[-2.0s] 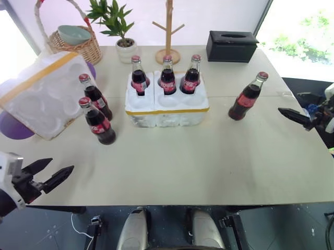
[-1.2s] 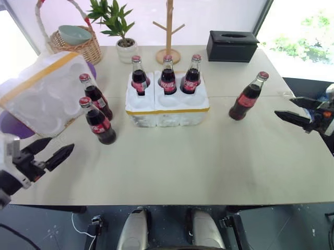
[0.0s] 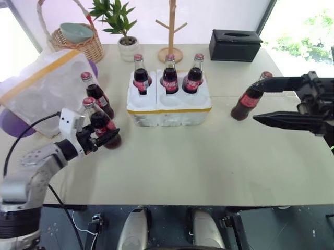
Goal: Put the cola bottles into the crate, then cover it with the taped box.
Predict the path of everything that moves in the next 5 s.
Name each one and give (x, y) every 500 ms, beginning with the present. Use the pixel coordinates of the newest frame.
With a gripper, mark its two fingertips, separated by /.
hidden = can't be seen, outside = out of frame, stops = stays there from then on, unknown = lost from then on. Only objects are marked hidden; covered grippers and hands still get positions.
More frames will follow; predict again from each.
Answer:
glass cola bottle: (103, 124) (158, 59) (171, 78) (168, 86) (165, 92) (170, 92) (171, 92) (170, 92) (174, 91) stops
glass cola bottle: (98, 98) (98, 98) (98, 98) hidden hidden (98, 98) (98, 98) (99, 100) (109, 75) (136, 80) (142, 91)
white foam box with yellow tape: (46, 93) (46, 93) (46, 93) (44, 95) (41, 97) (46, 94) (46, 93) (46, 94) (49, 91) stops
left gripper: (100, 122)/(120, 130) (161, 68)/(178, 74) (171, 79)/(186, 87) (149, 86)/(165, 96) (124, 87)/(140, 101) (82, 98)/(103, 105) (91, 98)/(110, 103) (96, 96)/(112, 102) (109, 71)/(124, 78) (135, 78)/(149, 86) (140, 88)/(157, 99)
right gripper: (250, 86)/(253, 117) (236, 91)/(236, 120) (237, 94)/(232, 120) (231, 96)/(225, 121) (225, 97)/(219, 122) (221, 93)/(217, 119) (219, 92)/(215, 117) (220, 93)/(214, 117) (220, 94)/(214, 117) (223, 95)/(215, 118) (225, 96)/(216, 119)

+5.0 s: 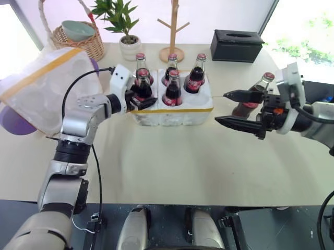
glass cola bottle: (173, 92) (171, 92) (171, 92) (171, 92) (169, 91) stops
glass cola bottle: (142, 91) (141, 94) (141, 94) (141, 94) (138, 93) stops
glass cola bottle: (252, 98) (250, 98) (250, 98) (250, 98) (251, 85) (224, 75) (198, 80) (194, 87) (192, 91) stops
white foam box with yellow tape: (49, 91) (46, 93) (46, 93) (46, 93) (44, 94) stops
left gripper: (141, 89)/(158, 99) (131, 82)/(144, 104) (151, 101)/(161, 125) (160, 99)/(170, 123) (159, 97)/(170, 120) (157, 93)/(168, 116) (136, 93)/(148, 116) (80, 98)/(92, 122) outside outside (8, 117)/(20, 129)
right gripper: (223, 95)/(214, 118) (254, 108)/(237, 123) (270, 99)/(249, 103) (260, 95)/(240, 98) (254, 83)/(236, 86) (223, 75)/(206, 80) (207, 72)/(191, 82) (226, 52)/(214, 71) (234, 42)/(228, 68) (229, 48)/(222, 73) (236, 54)/(227, 79)

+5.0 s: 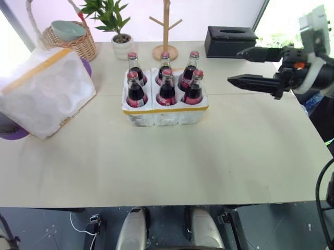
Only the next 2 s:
white foam box with yellow tape: (43, 93) (58, 59) (92, 22) (125, 46) (158, 70)
left gripper: (8, 117)/(20, 129) (16, 84)/(25, 95) (42, 44)/(48, 54) (74, 58)/(78, 65) (107, 71)/(107, 76)
right gripper: (236, 54)/(227, 79) (236, 62)/(226, 86) (239, 67)/(228, 89) (244, 71)/(232, 91) (249, 74)/(235, 92)

